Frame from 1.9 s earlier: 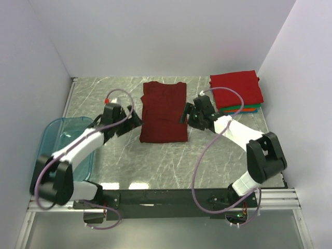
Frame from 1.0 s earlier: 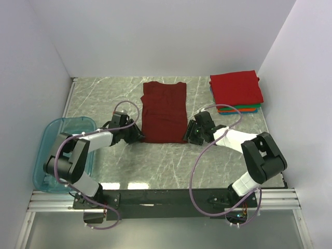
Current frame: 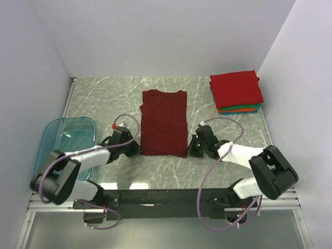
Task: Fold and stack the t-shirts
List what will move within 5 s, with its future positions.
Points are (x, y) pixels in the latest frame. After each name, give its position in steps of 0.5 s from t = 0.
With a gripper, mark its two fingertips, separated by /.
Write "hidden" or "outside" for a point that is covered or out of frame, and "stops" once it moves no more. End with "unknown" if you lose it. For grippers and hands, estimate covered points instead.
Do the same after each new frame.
maroon t-shirt: (164, 123) (161, 140) (161, 151) (161, 148) (160, 140) (159, 135) (158, 133) (157, 133) (156, 133) (157, 132) (157, 129)
robot's left gripper: (143, 150)/(143, 150) (140, 170)/(140, 170) (138, 183)/(138, 183) (138, 172)/(138, 172) (135, 156)/(135, 156) (134, 143)/(134, 143) (130, 129)/(130, 129) (131, 125)/(131, 125) (132, 119)/(132, 119) (135, 114)/(135, 114) (133, 115)/(140, 110)
robot's right gripper: (185, 154)/(185, 154) (185, 171)/(185, 171) (187, 183)/(187, 183) (189, 175)/(189, 175) (189, 157)/(189, 157) (190, 142)/(190, 142) (185, 135)/(185, 135) (184, 132)/(184, 132) (183, 126)/(183, 126) (183, 121)/(183, 121) (181, 115)/(187, 118)

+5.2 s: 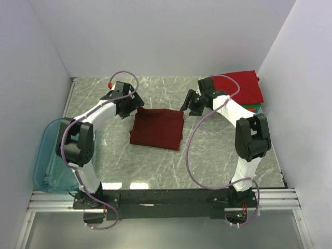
maroon t-shirt: (157, 128) (157, 128) (157, 128) (157, 127) (157, 127) (157, 127) (157, 127) (157, 127) (157, 127) (155, 125) (174, 112)
robot's left gripper: (130, 114)/(143, 105) (135, 113)/(148, 104) (142, 112)/(154, 104) (142, 111)/(155, 103) (140, 113)/(152, 104) (120, 112)/(133, 102) (107, 140)/(120, 128) (106, 142)/(119, 130) (105, 142)/(118, 130) (104, 143)/(117, 131) (102, 144)/(115, 132)
robot's right gripper: (181, 110)/(189, 114) (171, 121)/(183, 125) (168, 116)/(179, 120) (169, 115)/(180, 118) (169, 113)/(180, 117) (176, 108)/(190, 113) (176, 128)/(189, 132) (172, 132)/(184, 136) (172, 132)/(179, 135) (175, 128)/(175, 128) (189, 109)/(189, 109)

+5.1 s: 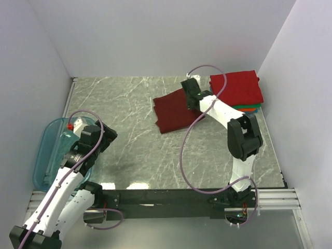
maroon t-shirt: (178, 109) (204, 95) (218, 87) (222, 78) (229, 82) (232, 86) (234, 89) stops
robot's right gripper: (195, 105)/(195, 105) (214, 87)/(214, 87) (224, 74)/(224, 74) (230, 64)/(230, 64) (236, 66)/(236, 66) (245, 75)/(245, 75) (251, 83)/(251, 83) (255, 86)/(267, 88) (250, 73)/(264, 78) (236, 77)/(249, 82) (237, 83)/(250, 87)

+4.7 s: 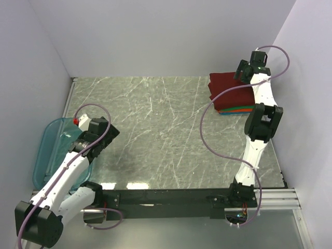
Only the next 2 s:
robot's left gripper: (102, 143)/(115, 131) (102, 143)/(115, 131) (102, 138)/(116, 125) (104, 133)/(117, 121) (102, 140)/(115, 128)
robot's right gripper: (237, 79)/(250, 84) (239, 83)/(252, 87) (241, 78)/(254, 84) (248, 81)/(261, 90) (238, 121)/(251, 131)

